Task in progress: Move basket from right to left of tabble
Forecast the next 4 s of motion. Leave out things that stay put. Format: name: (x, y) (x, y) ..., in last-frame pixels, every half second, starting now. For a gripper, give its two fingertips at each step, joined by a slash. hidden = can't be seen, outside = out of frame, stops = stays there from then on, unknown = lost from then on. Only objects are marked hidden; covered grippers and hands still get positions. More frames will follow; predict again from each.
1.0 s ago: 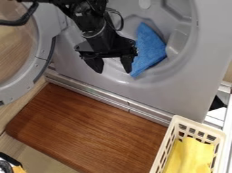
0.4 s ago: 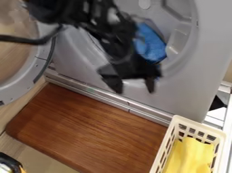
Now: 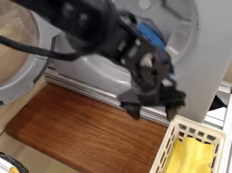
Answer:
cream plastic basket: (189, 155) (189, 155) (189, 155) (189, 152) (181, 135) (137, 123) (96, 112) (84, 113) (79, 117)
yellow cloth: (189, 161) (189, 161) (189, 161) (187, 158) (179, 141) (137, 128) (97, 117) (86, 119) (81, 122)
black robot gripper: (137, 120)/(170, 121) (142, 143)/(171, 146) (146, 163)/(170, 167) (155, 162)/(166, 165) (147, 139)/(156, 143) (104, 125)/(113, 129) (67, 114)/(75, 118) (56, 114)/(65, 119) (50, 116)/(67, 122)

